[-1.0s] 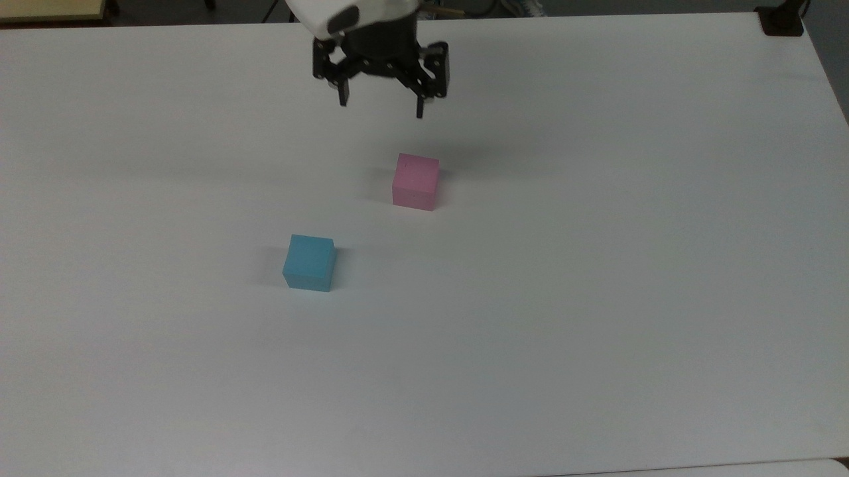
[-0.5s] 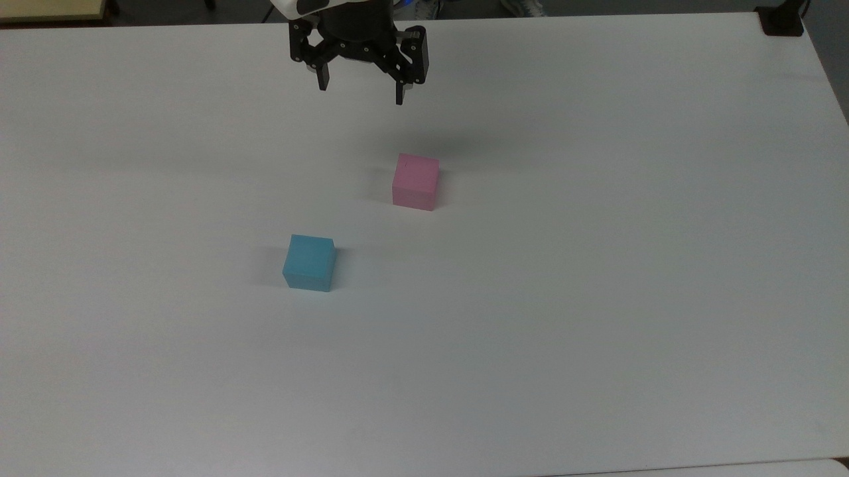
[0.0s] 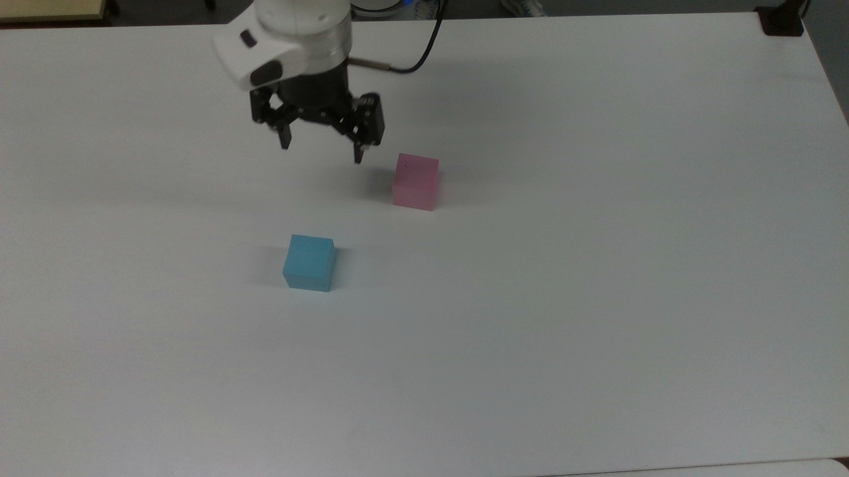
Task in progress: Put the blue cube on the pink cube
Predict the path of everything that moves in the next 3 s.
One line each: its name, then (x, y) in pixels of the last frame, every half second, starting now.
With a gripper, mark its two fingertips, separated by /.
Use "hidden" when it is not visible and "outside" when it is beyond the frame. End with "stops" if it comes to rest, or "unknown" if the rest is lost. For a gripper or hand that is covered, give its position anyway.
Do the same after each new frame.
blue cube: (309, 262) (309, 262) (315, 267) (381, 202) (407, 165) stops
black robot gripper: (284, 148)/(357, 163) (280, 241)/(343, 254) (293, 266)/(337, 274) (359, 206)/(405, 210) (384, 170)/(428, 173) (377, 155)/(433, 159) (371, 150)/(439, 155)

